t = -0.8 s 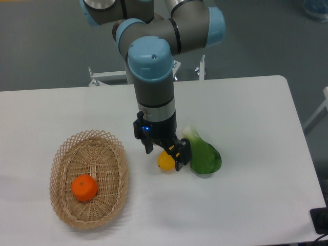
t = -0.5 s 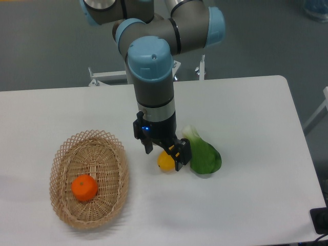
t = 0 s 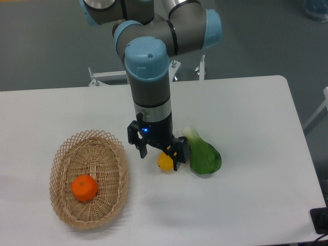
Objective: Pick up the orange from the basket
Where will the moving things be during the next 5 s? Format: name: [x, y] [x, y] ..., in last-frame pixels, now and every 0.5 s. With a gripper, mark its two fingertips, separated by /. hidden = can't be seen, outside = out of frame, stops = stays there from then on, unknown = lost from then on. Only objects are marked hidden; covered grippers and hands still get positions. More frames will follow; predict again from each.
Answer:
orange: [85, 188] [85, 188] [85, 188] [85, 188] [84, 188] [84, 188] [82, 190] [92, 189] [142, 181] [177, 176] [194, 175]
gripper: [176, 168]/[146, 156] [148, 176]/[117, 167] [106, 187]/[78, 176] [98, 186]/[72, 176] [95, 188]/[69, 178] [95, 191]/[69, 181] [92, 190]/[73, 183] [93, 195]/[73, 186] [150, 187]/[129, 177] [205, 177]/[182, 166] [215, 177]/[193, 167]

